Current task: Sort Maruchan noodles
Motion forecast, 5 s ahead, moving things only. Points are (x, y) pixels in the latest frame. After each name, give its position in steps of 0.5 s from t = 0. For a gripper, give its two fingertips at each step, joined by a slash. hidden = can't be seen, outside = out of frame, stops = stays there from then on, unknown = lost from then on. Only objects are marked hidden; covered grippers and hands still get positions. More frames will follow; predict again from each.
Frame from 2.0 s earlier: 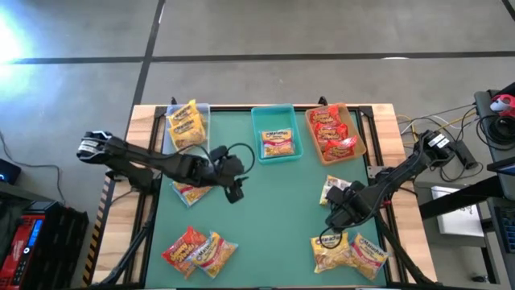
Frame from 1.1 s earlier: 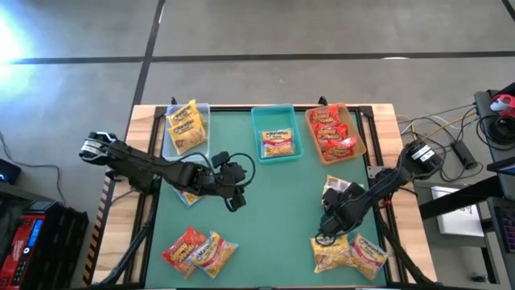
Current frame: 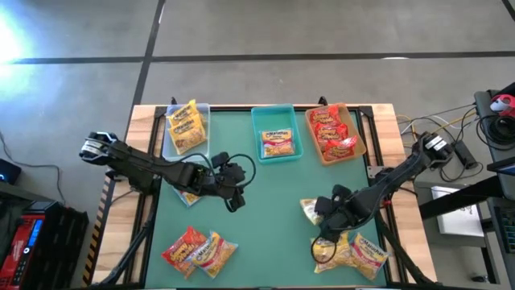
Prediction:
yellow noodle packet: (316, 212) (299, 223) (292, 217) (287, 206) (283, 204) (281, 204) (281, 202) (281, 191) (249, 155) (208, 130) (193, 129)
robot's left gripper: (245, 173)/(249, 182) (257, 189)/(258, 199) (275, 204)/(274, 214) (278, 206)/(277, 217) (279, 198)/(279, 209) (280, 199)/(280, 209) (280, 200)/(280, 202) (278, 192)/(278, 192) (243, 149)/(243, 149) (198, 130)/(198, 130) (187, 133)/(187, 133)
robot's right gripper: (326, 215)/(326, 214) (309, 226)/(309, 225) (303, 214)/(303, 213) (297, 206)/(297, 205) (291, 204)/(291, 203) (288, 203)/(288, 202) (288, 203)/(288, 202) (303, 201)/(303, 194) (318, 201)/(317, 193) (316, 202)/(316, 194) (314, 204)/(314, 196)

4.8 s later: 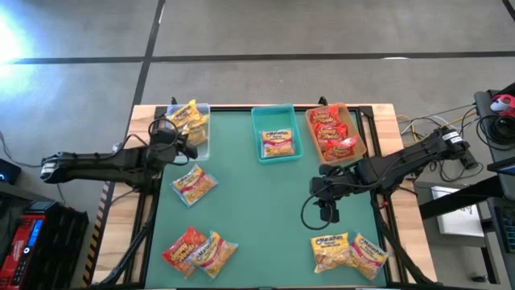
yellow noodle packet: (193, 127) (194, 132) (193, 134) (190, 138) (189, 142) stops
orange noodle packet with pink stripe: (367, 256) (367, 256) (367, 256) (367, 256) (367, 256) (367, 256) (367, 256) (367, 257) (352, 246) (319, 205) (311, 194)
yellow noodle packet: (332, 252) (332, 252) (332, 252) (332, 252) (332, 252) (332, 252) (332, 252) (331, 252) (322, 250) (313, 245) (311, 244)
robot's left gripper: (188, 131)/(188, 131) (189, 135)/(189, 135) (181, 134)/(185, 135) (173, 132)/(181, 134) (180, 120)/(188, 122) (211, 135)/(217, 140) (225, 139)/(231, 144) (236, 137)/(241, 144) (245, 141)/(250, 149) (250, 146)/(254, 154) (258, 157)/(262, 165)
robot's right gripper: (314, 203)/(314, 196) (312, 204)/(312, 196) (311, 204)/(311, 197) (311, 204)/(312, 197) (313, 212)/(316, 205) (322, 238)/(324, 232) (354, 268)/(358, 261) (370, 258)/(374, 250) (357, 242)/(357, 235) (318, 195)/(320, 189) (313, 189)/(316, 185)

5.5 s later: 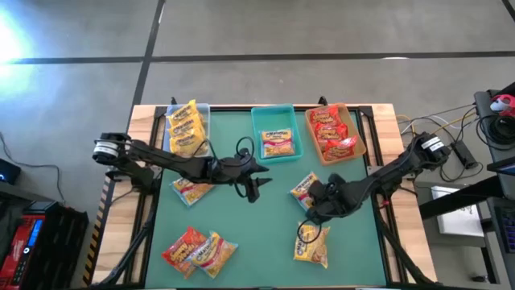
orange noodle packet with pink stripe: (311, 193) (311, 193) (312, 192) (314, 192) (313, 192) (312, 192) (312, 187) (311, 182) (307, 182) stops
robot's left gripper: (269, 170)/(271, 178) (272, 174)/(274, 182) (272, 174)/(274, 182) (272, 175)/(274, 182) (285, 185)/(287, 192) (295, 185)/(297, 192) (293, 186)/(296, 193) (293, 180)/(297, 185) (292, 176)/(296, 181) (297, 188)/(300, 193) (294, 195)/(298, 199)
robot's right gripper: (314, 198)/(317, 194) (317, 205)/(321, 199) (317, 213)/(321, 207) (314, 200)/(319, 195) (318, 206)/(322, 201) (317, 212)/(321, 207) (317, 200)/(321, 195) (319, 194)/(323, 190) (320, 190)/(323, 186) (320, 191)/(323, 187) (316, 194)/(318, 189)

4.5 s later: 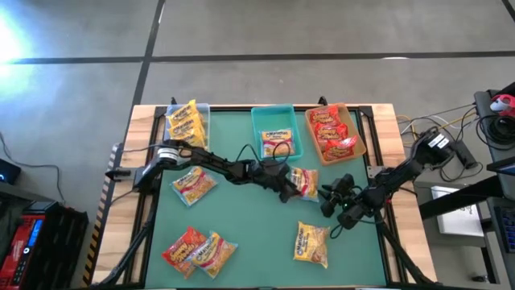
orange noodle packet with pink stripe: (303, 184) (304, 183) (303, 182) (303, 182) (303, 182) (304, 181) (304, 181) (304, 181) (304, 181) (305, 173) (303, 159)
robot's left gripper: (297, 188)/(300, 193) (294, 195)/(298, 199) (293, 189)/(297, 194) (291, 186)/(296, 190) (288, 185)/(293, 189) (288, 180)/(294, 184) (291, 177)/(297, 179) (292, 175)/(298, 177) (296, 178)/(301, 180) (298, 178)/(300, 179) (300, 157)/(302, 158)
robot's right gripper: (320, 191)/(323, 187) (316, 194)/(318, 189) (317, 183)/(319, 179) (313, 183)/(316, 178) (311, 187)/(314, 182) (311, 188)/(314, 184) (312, 189)/(314, 185) (310, 189)/(312, 185) (310, 189)/(312, 185) (313, 195)/(315, 191) (317, 194)/(319, 190)

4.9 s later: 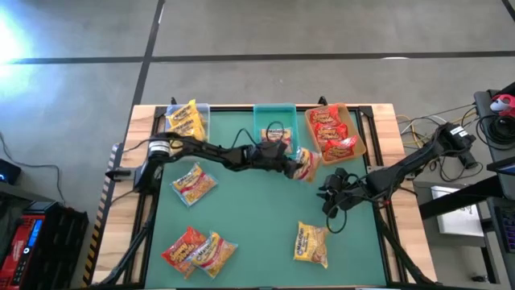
orange noodle packet with pink stripe: (306, 164) (292, 139) (278, 114) (271, 105) (268, 106) stops
orange noodle packet with pink stripe: (194, 184) (194, 184) (194, 184) (194, 184) (194, 184) (194, 184) (194, 184) (194, 184) (194, 184) (202, 186) (226, 189)
robot's left gripper: (300, 163)/(301, 164) (291, 123)/(292, 125) (268, 104)/(270, 107) (263, 106)/(265, 110) (259, 94)/(264, 100) (268, 92)/(272, 98) (285, 143)/(287, 150) (232, 185)/(234, 192) (190, 188)/(196, 193) (189, 186)/(196, 189) (219, 188)/(223, 193)

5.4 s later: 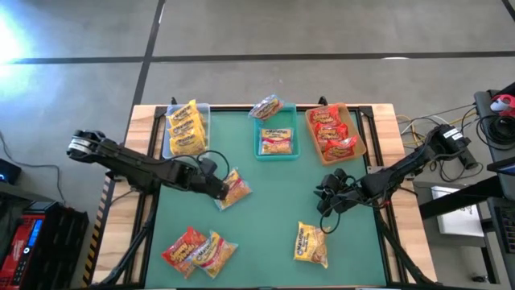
orange noodle packet with pink stripe: (229, 189) (238, 191) (249, 193) (263, 204) (264, 204) (265, 200) (271, 191) (274, 190) stops
robot's left gripper: (217, 182)/(223, 185) (217, 185)/(223, 187) (239, 184)/(243, 190) (264, 184)/(267, 190) (252, 208)/(257, 213) (248, 207)/(252, 212) (261, 183)/(264, 189) (263, 192)/(265, 199) stops
robot's right gripper: (314, 192)/(316, 189) (314, 192)/(316, 189) (314, 192)/(316, 189) (313, 192)/(315, 189) (302, 181)/(304, 178) (296, 188)/(297, 183) (295, 183)/(297, 178) (297, 180)/(300, 175) (294, 183)/(299, 177) (287, 186)/(292, 181) (281, 188)/(286, 182)

